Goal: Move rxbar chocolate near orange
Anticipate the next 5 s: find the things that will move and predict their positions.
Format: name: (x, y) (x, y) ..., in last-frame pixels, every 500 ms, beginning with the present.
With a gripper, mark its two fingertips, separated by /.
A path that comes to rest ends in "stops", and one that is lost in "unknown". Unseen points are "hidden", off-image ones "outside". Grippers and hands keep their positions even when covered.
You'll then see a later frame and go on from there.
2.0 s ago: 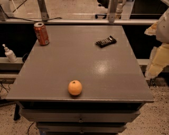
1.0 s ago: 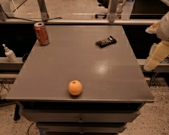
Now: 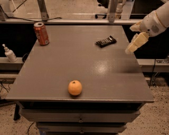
black rxbar chocolate bar: (106, 42) (106, 42) (106, 42) (106, 42) (106, 42) (106, 42) (106, 42) (104, 42) (101, 43) stops
robot gripper with yellow fingers: (127, 52)/(131, 28) (125, 52)/(130, 28) (113, 48)/(121, 27) (101, 45)/(113, 28) (99, 47)/(111, 32) (98, 49)/(110, 35) (99, 49)/(109, 37) (103, 44)/(106, 40) (107, 40)/(107, 38) (105, 43)/(106, 40) (105, 45)/(106, 42)

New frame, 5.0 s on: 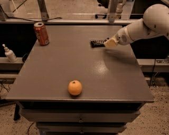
black rxbar chocolate bar: (101, 43) (101, 43) (101, 43) (101, 43) (101, 43) (101, 43) (102, 43) (102, 43) (102, 46) (97, 47) (91, 54)
robot gripper with yellow fingers: (105, 45)/(106, 42) (108, 44)/(111, 40) (106, 46)/(114, 36) (102, 47)/(115, 33) (100, 46)/(109, 36) (100, 46)/(105, 39) (101, 45)/(104, 40) (101, 45)/(104, 40) (101, 47)/(104, 42) (97, 49)/(99, 44) (91, 56)/(94, 50)

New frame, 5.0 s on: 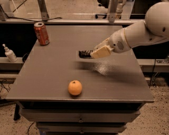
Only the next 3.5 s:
black rxbar chocolate bar: (91, 54) (88, 64) (86, 74) (85, 80) (86, 82) (88, 80) stops
orange: (75, 88) (75, 88) (75, 89) (76, 89) stops
robot gripper with yellow fingers: (91, 56)/(94, 50) (89, 66)/(92, 59) (87, 76)/(90, 68) (86, 83)/(89, 74) (87, 85)/(90, 76) (89, 84)/(93, 73) (92, 90)/(102, 64) (98, 88)/(107, 58)

